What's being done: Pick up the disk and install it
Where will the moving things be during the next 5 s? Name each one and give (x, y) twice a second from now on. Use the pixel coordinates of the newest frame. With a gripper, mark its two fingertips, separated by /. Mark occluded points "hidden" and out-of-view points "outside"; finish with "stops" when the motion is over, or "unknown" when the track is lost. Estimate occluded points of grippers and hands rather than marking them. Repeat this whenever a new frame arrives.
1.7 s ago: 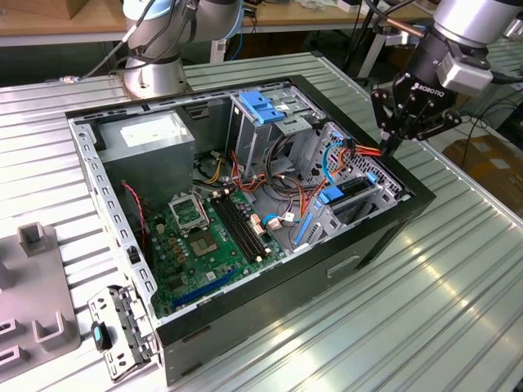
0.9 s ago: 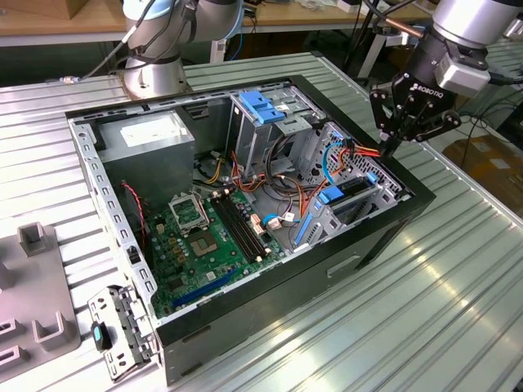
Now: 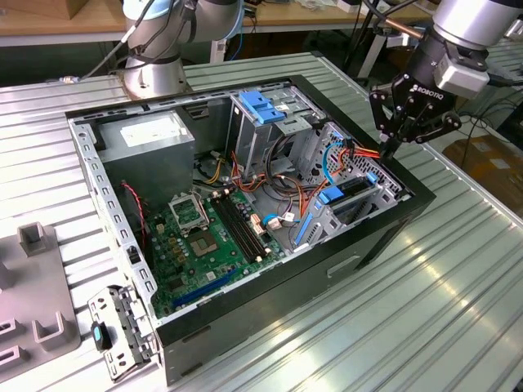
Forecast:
gripper: (383, 150)/(387, 152) (383, 150)/(387, 152) (383, 150)/(387, 152) (381, 150)/(385, 153) (377, 152)/(381, 154) (376, 153)/(380, 156) (373, 155)/(377, 157) (371, 156)/(375, 159) (370, 158)/(373, 161) (367, 161)/(370, 164) (366, 162)/(369, 165)

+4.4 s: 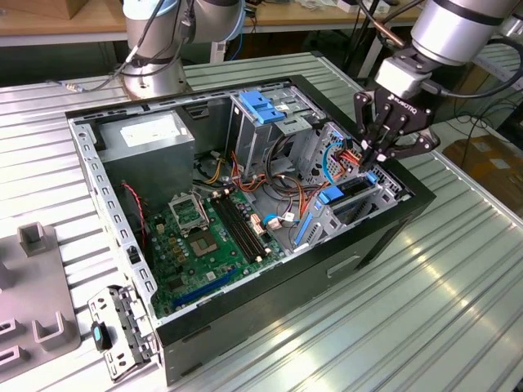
gripper: (367, 161)/(371, 163) (366, 162)/(369, 165) (366, 162)/(369, 165) (366, 162)/(369, 165) (366, 162)/(369, 165) (365, 162)/(368, 165) (362, 166)/(364, 169) (362, 169)/(365, 171) stops

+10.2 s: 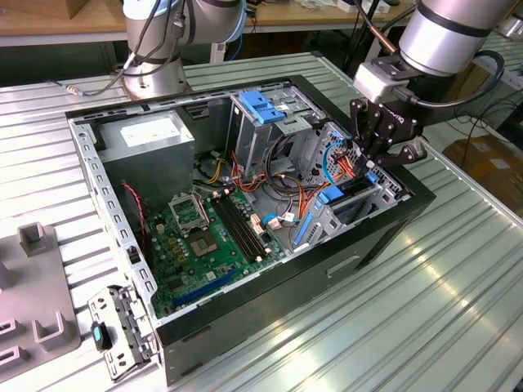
gripper: (362, 170)/(363, 170) (362, 170)/(362, 170) (364, 167)/(364, 167) (366, 161)/(366, 162) (367, 156)/(367, 156) (365, 153)/(365, 153) (359, 139)/(359, 140) (352, 134)/(352, 134) stops

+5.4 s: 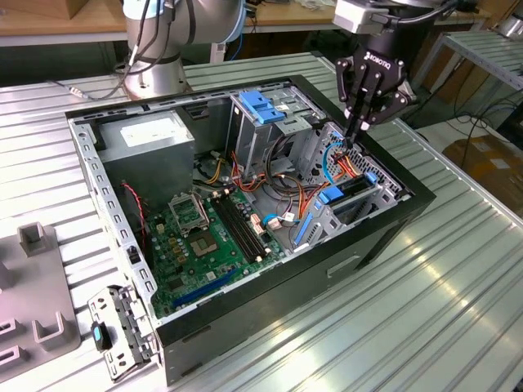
gripper: (354, 136)/(356, 137) (353, 137)/(360, 142) (352, 136)/(359, 141) (347, 133)/(357, 140) (345, 136)/(355, 143) (349, 142)/(352, 144) (352, 147)/(356, 149) (355, 153)/(358, 154) (355, 154)/(358, 155) (354, 155)/(356, 157) (358, 162)/(361, 164)

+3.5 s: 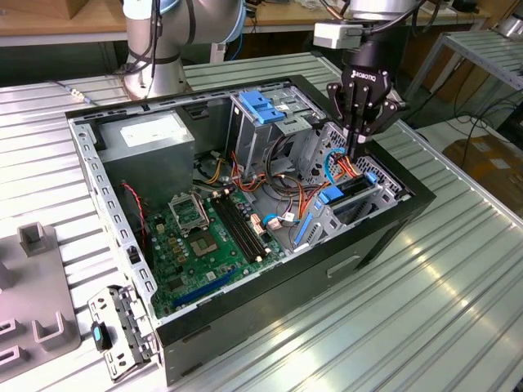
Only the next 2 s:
gripper: (355, 153)/(358, 154) (355, 154)/(358, 155) (354, 155)/(356, 157) (358, 162)/(361, 164) (359, 164)/(362, 166)

